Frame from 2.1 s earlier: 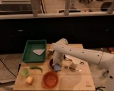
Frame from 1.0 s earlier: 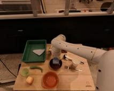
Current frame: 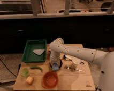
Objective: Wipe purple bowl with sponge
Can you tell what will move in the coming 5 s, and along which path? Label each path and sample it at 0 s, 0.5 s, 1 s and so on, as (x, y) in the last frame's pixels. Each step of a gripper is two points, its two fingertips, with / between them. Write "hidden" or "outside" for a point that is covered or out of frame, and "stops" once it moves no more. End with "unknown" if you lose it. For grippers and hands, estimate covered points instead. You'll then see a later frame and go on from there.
blue sponge: (55, 67) (57, 64) (58, 60) (54, 62) (54, 65) (58, 66) (59, 64) (57, 62) (55, 63) (55, 65) (58, 65)
robot's right gripper: (54, 66)/(53, 66) (59, 63)/(58, 63) (57, 59)/(56, 59) (51, 60)/(50, 60) (52, 64)/(51, 64) (58, 65)/(57, 65) (59, 62)/(58, 62) (56, 60)/(55, 60) (53, 62)/(52, 62) (54, 66)/(53, 66) (59, 66)/(58, 66)

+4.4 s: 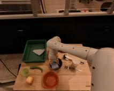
blue sponge: (55, 66) (57, 65) (60, 64) (57, 63) (56, 63) stops
robot's right gripper: (53, 65)/(53, 65) (58, 66)/(57, 66) (59, 64)/(58, 64) (56, 62)/(55, 62) (54, 62)/(53, 62) stops

